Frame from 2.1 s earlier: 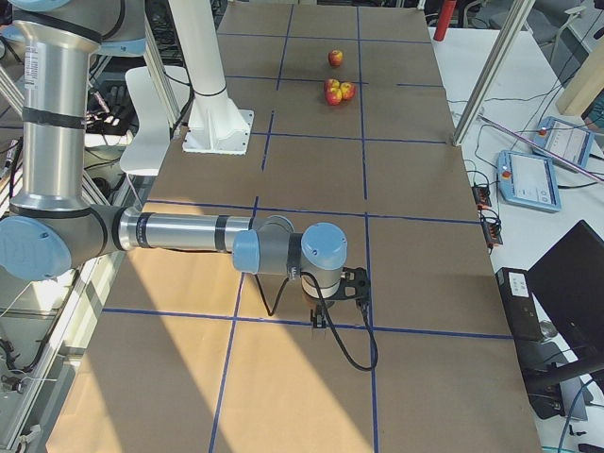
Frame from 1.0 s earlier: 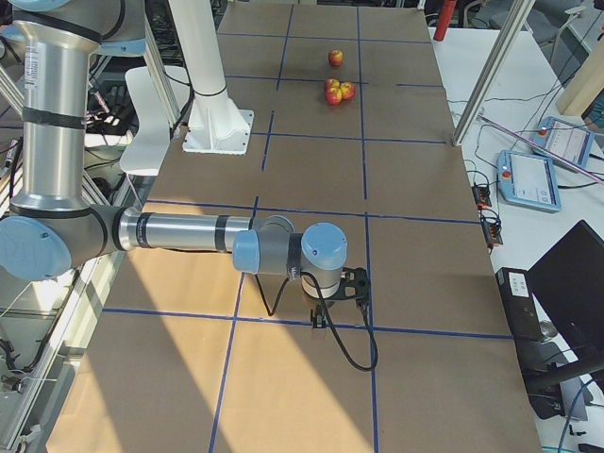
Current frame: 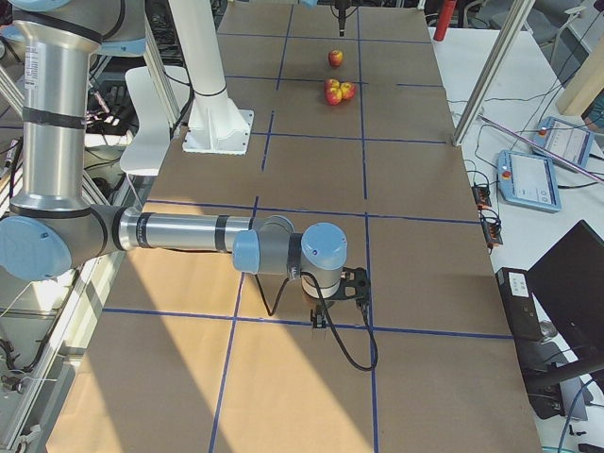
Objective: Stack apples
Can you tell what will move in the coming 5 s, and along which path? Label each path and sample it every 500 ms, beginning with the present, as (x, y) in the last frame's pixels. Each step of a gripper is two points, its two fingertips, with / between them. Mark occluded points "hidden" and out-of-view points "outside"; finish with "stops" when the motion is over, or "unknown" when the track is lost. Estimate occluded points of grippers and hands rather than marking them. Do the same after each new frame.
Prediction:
red-yellow apple: (335, 59) (335, 59) (335, 59) (335, 59) (335, 59) (335, 59) (336, 59) (338, 61) (340, 62) (337, 69) (335, 76)
robot's left gripper: (340, 37)/(339, 45) (335, 49)/(335, 57) (333, 55)/(333, 64) (334, 58)/(334, 66) (334, 58)/(334, 66) (334, 59)/(334, 67) (333, 61)/(334, 69) (335, 59)/(335, 64) (337, 66)/(340, 71) (329, 79)/(332, 85) (333, 80)/(336, 86)

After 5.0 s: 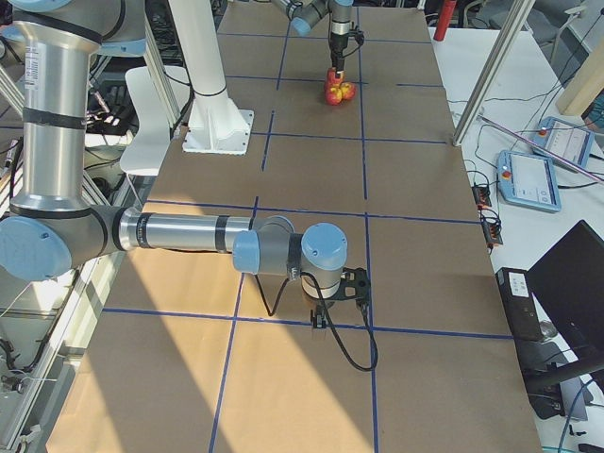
robot's left gripper: (333, 80)/(336, 86) (338, 80)/(341, 86) (337, 81)/(340, 88) (336, 82)/(339, 89) (335, 82)/(338, 90) (336, 78)/(339, 86) (350, 53)/(351, 62) (359, 22)/(356, 31) outside/(354, 5) outside outside/(335, 1)

